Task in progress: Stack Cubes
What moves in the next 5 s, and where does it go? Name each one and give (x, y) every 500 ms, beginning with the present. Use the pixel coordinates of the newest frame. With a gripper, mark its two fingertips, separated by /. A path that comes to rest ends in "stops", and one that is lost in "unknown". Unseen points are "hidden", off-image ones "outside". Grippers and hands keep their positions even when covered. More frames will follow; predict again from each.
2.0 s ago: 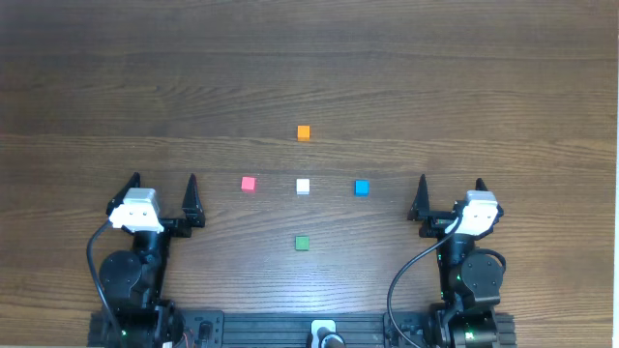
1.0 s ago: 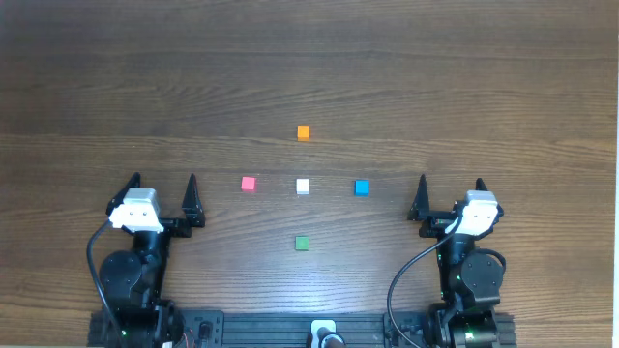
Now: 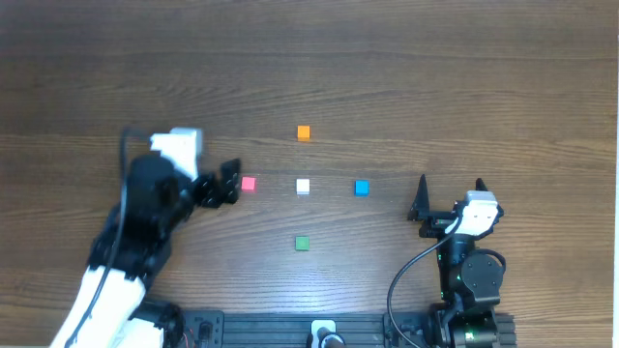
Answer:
robot's left gripper: (186, 160)/(232, 164) (223, 165)/(267, 162) (231, 183)/(272, 182) (229, 186)/(266, 184) (239, 185)/(256, 185) (249, 183)/(258, 182) (294, 171)/(304, 171) (299, 176)/(308, 175) (300, 179)/(308, 178) stops

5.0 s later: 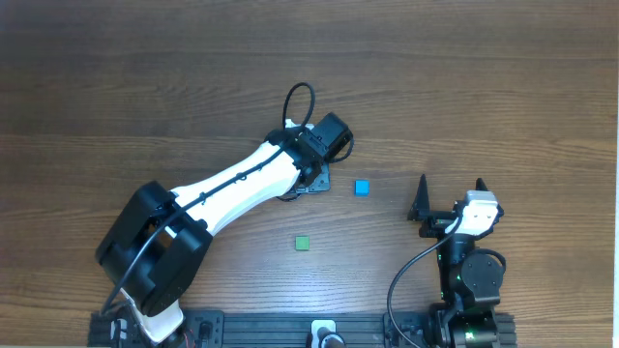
robot's left gripper: (299, 181)/(307, 181) (298, 182)/(307, 181) (282, 183)/(324, 180) (281, 114)/(317, 107) (285, 125)/(318, 122) (290, 131)/(321, 130) (298, 134)/(311, 133) (297, 137)/(305, 136) (307, 162)/(317, 161) (297, 178)/(306, 177) (299, 177)/(308, 176)

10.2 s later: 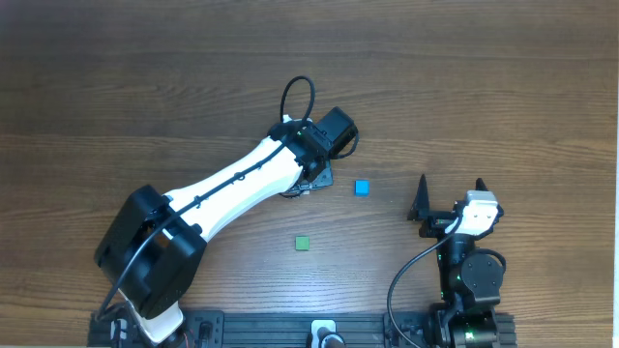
robot's left gripper: (298, 178)/(307, 177) (298, 178)/(307, 177) (296, 179)/(309, 177) (276, 163)/(320, 153) (151, 85)/(199, 62) (116, 152)/(172, 146) (135, 163)/(190, 166) (139, 173)/(192, 175) stops
robot's right gripper: (425, 177)/(476, 181) (425, 177)/(476, 181) (425, 177)/(476, 181) (425, 177)/(476, 181) (425, 177)/(476, 181) (425, 177)/(476, 181) (425, 177)/(476, 181) (425, 177)/(476, 181) (425, 177)/(476, 181) (425, 177)/(476, 181) (413, 176)/(462, 164)

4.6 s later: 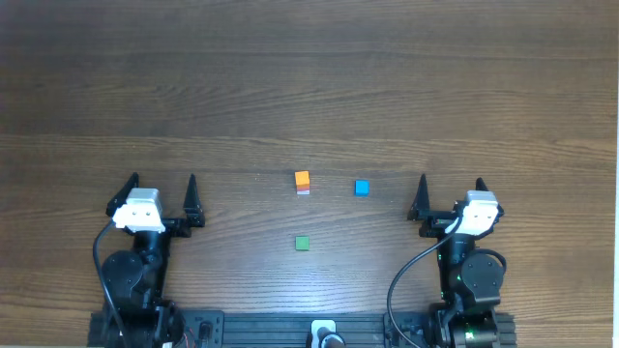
robot's right gripper: (425, 177)/(476, 181) (403, 184)/(449, 164) (382, 203)/(418, 170) (373, 177)/(410, 161) (319, 199)/(359, 188) (294, 227)/(340, 219) (279, 233)/(325, 227) (286, 240)/(331, 238) (285, 242)/(330, 241) (285, 245)/(326, 243) (289, 245)/(323, 244)

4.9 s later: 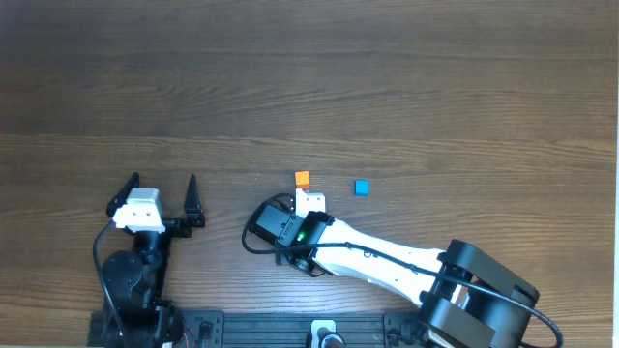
robot's right gripper: (288, 245)/(324, 244) (288, 246)/(319, 245) (294, 246)/(313, 246) (297, 245)/(306, 245) (305, 243)/(312, 243) (294, 180)/(303, 179) stops

